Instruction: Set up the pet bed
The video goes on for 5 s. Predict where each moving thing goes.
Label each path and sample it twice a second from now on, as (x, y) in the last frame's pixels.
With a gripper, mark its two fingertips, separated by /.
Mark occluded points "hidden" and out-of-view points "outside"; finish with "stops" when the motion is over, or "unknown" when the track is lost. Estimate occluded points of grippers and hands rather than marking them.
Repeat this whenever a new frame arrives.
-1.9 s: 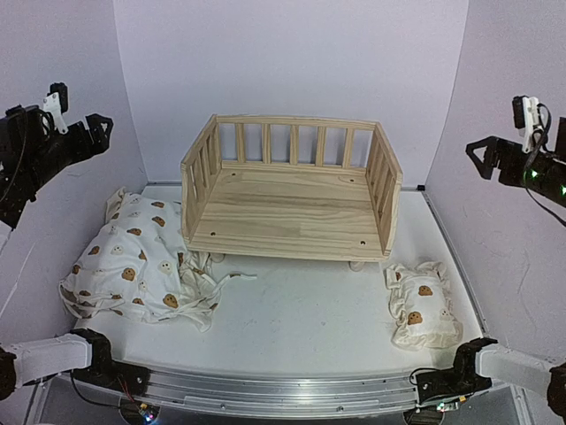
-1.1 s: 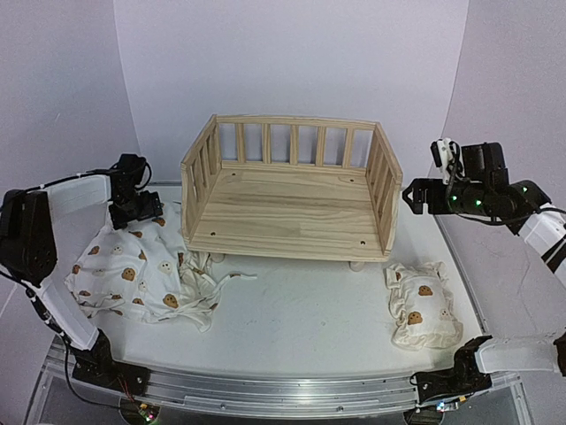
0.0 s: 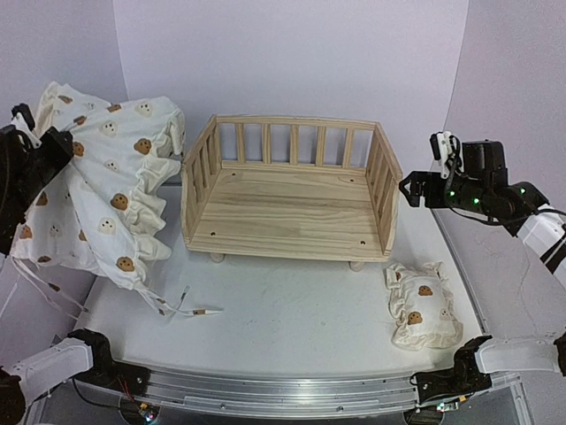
large bear-print cushion with ties: (99, 188) (232, 185) (287, 214) (300, 249) (308, 271) (315, 278) (318, 282) (317, 281) (295, 190) (301, 204) (280, 186)
robot's left gripper: (72, 136)/(72, 135) (204, 85)/(204, 85) (293, 175)/(293, 176) (306, 212)/(306, 212) (312, 233)/(312, 233) (286, 224)/(305, 232) (258, 196)/(283, 192) (273, 197)/(273, 197) (216, 99)/(217, 99) (191, 85)/(191, 85) (217, 106)/(218, 106)
robot's right gripper: (400, 185)/(432, 186) (396, 179)/(426, 181) (400, 181)/(429, 183) (371, 187)/(400, 187) (375, 207)/(406, 218) (393, 218)/(398, 220) (395, 224)/(395, 224) (392, 221)/(393, 221) (402, 139)/(403, 139) (418, 110)/(418, 110) (359, 137)/(360, 137)

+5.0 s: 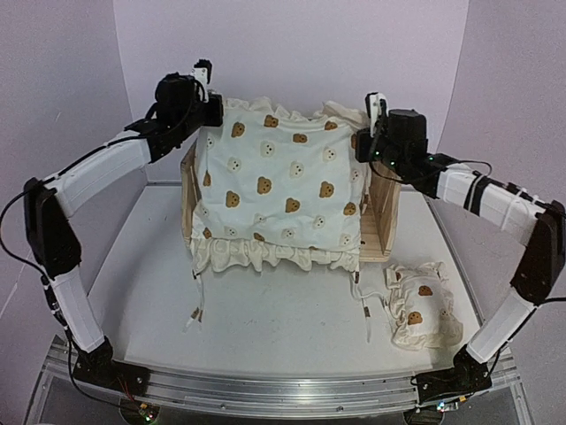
large bear-print cushion with ties: (279, 186) (281, 196) (280, 206) (279, 211) (279, 211) (281, 208) (282, 205) (283, 202) (282, 205) (265, 200) (259, 198)
wooden pet bed frame: (291, 193) (291, 193) (291, 193) (291, 193) (291, 193) (291, 193) (290, 193) (290, 192) (290, 192) (273, 185) (266, 183)
robot's left gripper: (215, 100)/(216, 100) (222, 119)/(223, 119) (228, 135)/(229, 136) (222, 129)/(250, 135) (235, 134)/(260, 134) (250, 202)/(270, 204) (246, 207)/(270, 209) (224, 203)/(248, 203) (249, 195)/(274, 204) (291, 262)/(309, 275) (301, 281)/(311, 286)
robot's right gripper: (361, 134)/(361, 134) (358, 131)/(359, 131) (354, 143)/(355, 143) (343, 153)/(370, 139) (312, 167)/(340, 160) (323, 225)/(341, 216) (336, 208)/(366, 196) (376, 236)/(405, 225) (376, 235)/(402, 230) (347, 232)/(372, 229) (332, 235)/(358, 232)

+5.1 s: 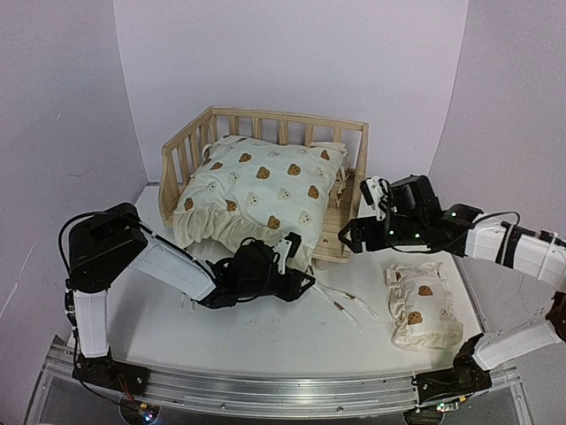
robot's left gripper: (305, 279)/(314, 282) (308, 274)/(316, 276) (316, 268)/(318, 269) (322, 260)/(322, 260) (318, 250)/(318, 250) (319, 252)/(319, 252) (319, 252)/(319, 252) (306, 251)/(310, 252) (297, 245)/(309, 267) (332, 262)/(330, 279) (332, 274)/(332, 274)
robot's right gripper: (340, 235)/(367, 231) (347, 240)/(375, 235) (329, 238)/(353, 234) (337, 235)/(365, 230) (332, 287)/(343, 276) (330, 304)/(342, 296) (332, 306)/(339, 301) (338, 290)/(338, 290) (342, 276)/(342, 275) (337, 276)/(338, 276) (340, 270)/(344, 266)

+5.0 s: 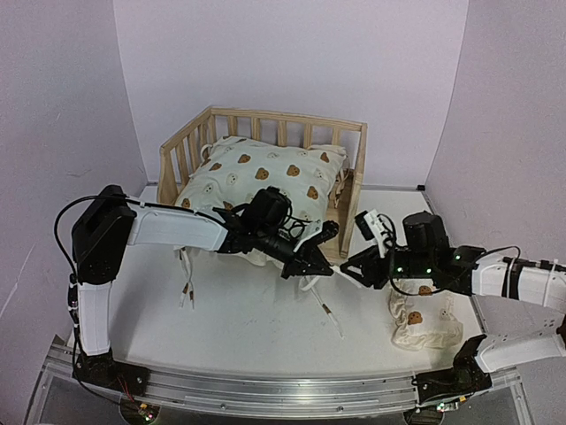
robot's left gripper: (332, 272)/(332, 272) (316, 199)/(316, 199) (335, 191)/(335, 191) (334, 211)/(334, 211) (345, 192)/(345, 192) (350, 201)/(350, 201) (348, 197)/(348, 197) (349, 197)/(349, 197) (338, 204)/(344, 213) (351, 201)/(371, 216) (347, 200)/(350, 202)
robot's right gripper: (343, 266)/(351, 260) (381, 211)/(395, 214) (367, 201)/(375, 200) (365, 200)/(371, 196) (364, 203)/(369, 199) (361, 201)/(365, 198) (359, 207)/(366, 203) (358, 204)/(364, 198) (365, 206)/(366, 206) (364, 227)/(365, 228) (359, 245)/(360, 245)

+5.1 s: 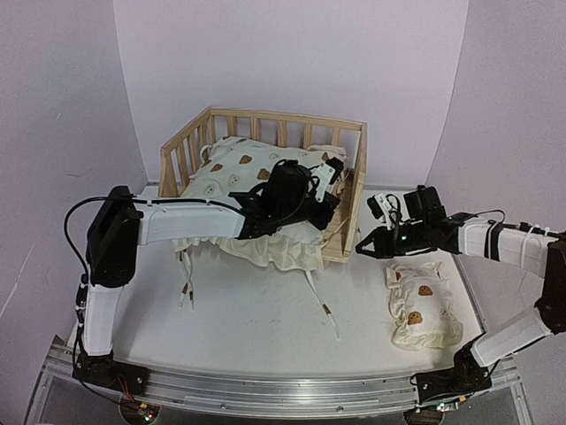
large bear-print cushion with ties: (260, 202) (263, 202) (263, 203) (262, 203) (240, 209) (212, 220) (212, 220) (212, 220) (220, 218) (265, 215) (265, 213)
wooden pet bed frame: (264, 183) (264, 183) (264, 183) (264, 183) (250, 191) (233, 205) (233, 205) (233, 205) (240, 204) (283, 205) (285, 205)
robot's left gripper: (336, 202)/(337, 203) (294, 204)/(312, 218) (296, 224)/(315, 238) (272, 230)/(291, 244) (244, 240)/(264, 252) (215, 258)/(234, 266) (248, 247)/(263, 257) (260, 249)/(268, 253) (264, 247)/(271, 252) (293, 253)/(299, 258) (243, 265)/(258, 273)
robot's right gripper: (357, 249)/(358, 249) (329, 260)/(330, 260) (357, 275)/(378, 270) (352, 185)/(373, 185) (303, 210)/(321, 203) (259, 247)/(283, 232) (327, 203)/(352, 195) (319, 212)/(337, 205) (325, 196)/(330, 193) (369, 216)/(377, 213) (356, 229)/(378, 223)

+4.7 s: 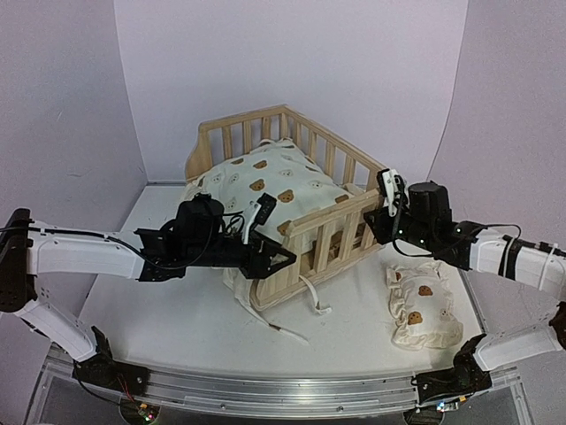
robot's left gripper: (283, 249)/(293, 258) (221, 283)/(239, 287) (211, 296)/(232, 295) (206, 326)/(220, 334) (220, 314)/(229, 317) (239, 316)/(243, 317) (237, 308)/(246, 307) (239, 302)/(239, 302) (247, 322)/(247, 322) (251, 321)/(251, 321) (264, 322)/(264, 322)
robot's right gripper: (366, 215)/(376, 212) (356, 246)/(381, 238) (356, 286)/(378, 273) (328, 316)/(348, 297) (295, 313)/(318, 293) (294, 302)/(314, 286) (290, 306)/(309, 291) (288, 304)/(306, 292) (297, 296)/(298, 296) (308, 292)/(308, 292) (317, 325)/(317, 325)

